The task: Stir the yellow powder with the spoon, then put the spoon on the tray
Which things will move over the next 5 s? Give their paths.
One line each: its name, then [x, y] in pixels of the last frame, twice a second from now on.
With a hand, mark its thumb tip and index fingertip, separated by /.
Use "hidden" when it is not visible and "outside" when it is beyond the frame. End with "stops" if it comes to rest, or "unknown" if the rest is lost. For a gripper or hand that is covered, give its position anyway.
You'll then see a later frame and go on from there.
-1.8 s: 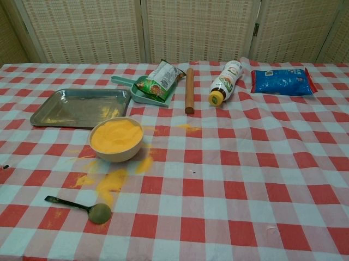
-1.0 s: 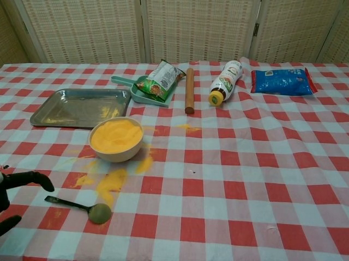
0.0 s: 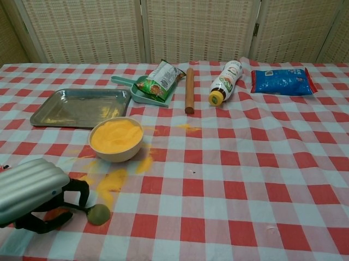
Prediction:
dark green spoon: [81, 209] [74, 206] [57, 139] [87, 103] [92, 119] [95, 129] stops
left robot hand: [71, 214]/[82, 207] [69, 206]/[73, 203] [52, 140]/[56, 138] [80, 105]/[83, 102] [85, 118]/[90, 113] [88, 123]/[94, 117] [77, 119]/[83, 114] [62, 119]/[69, 115] [68, 119]/[77, 113] [69, 119]/[80, 112] [63, 121]/[73, 117]

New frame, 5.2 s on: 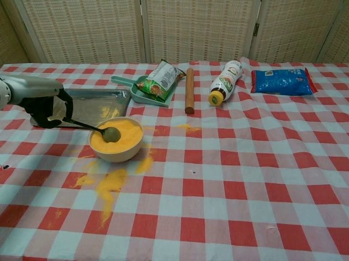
dark green spoon: [95, 129] [95, 129] [95, 129] [95, 129] [94, 130] [94, 131] [93, 131] [97, 117] [100, 100] [108, 121] [104, 124]
left robot hand: [61, 122]/[68, 120] [60, 121]/[65, 121] [63, 122]/[67, 122] [65, 121]/[68, 122] [64, 123]/[66, 123] [62, 125]/[64, 126] [62, 125]/[63, 125] [65, 112]/[67, 113] [65, 93]/[69, 94] [75, 108]/[79, 105] [74, 107]/[77, 105]

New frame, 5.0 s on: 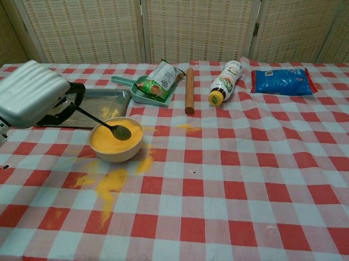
dark green spoon: [104, 124] [103, 129] [102, 117] [103, 119] [101, 126] [98, 113] [102, 106] [104, 117] [105, 127] [104, 110] [104, 111]
left robot hand: [74, 107]/[77, 105] [75, 111]/[77, 109] [73, 100]/[75, 97] [72, 101]/[75, 99] [72, 108]/[75, 106] [70, 96]/[72, 94] [72, 91]/[75, 88] [74, 104]/[76, 101] [74, 108]/[76, 106] [74, 91]/[77, 89] [76, 94]/[78, 91]

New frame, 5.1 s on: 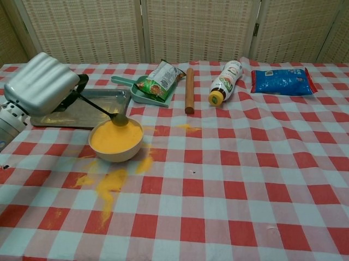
dark green spoon: [104, 111] [107, 119] [107, 125] [101, 131] [100, 129] [99, 119] [100, 104] [94, 90] [87, 92] [89, 108] [92, 116]
left robot hand: [76, 94]/[79, 91] [78, 105]/[81, 103] [75, 114]/[78, 111] [69, 112]/[72, 109] [69, 110]/[72, 108] [70, 101]/[73, 99] [70, 87]/[73, 85] [64, 77]/[66, 75] [59, 84]/[62, 82] [63, 98]/[68, 84] [67, 98]/[75, 65]

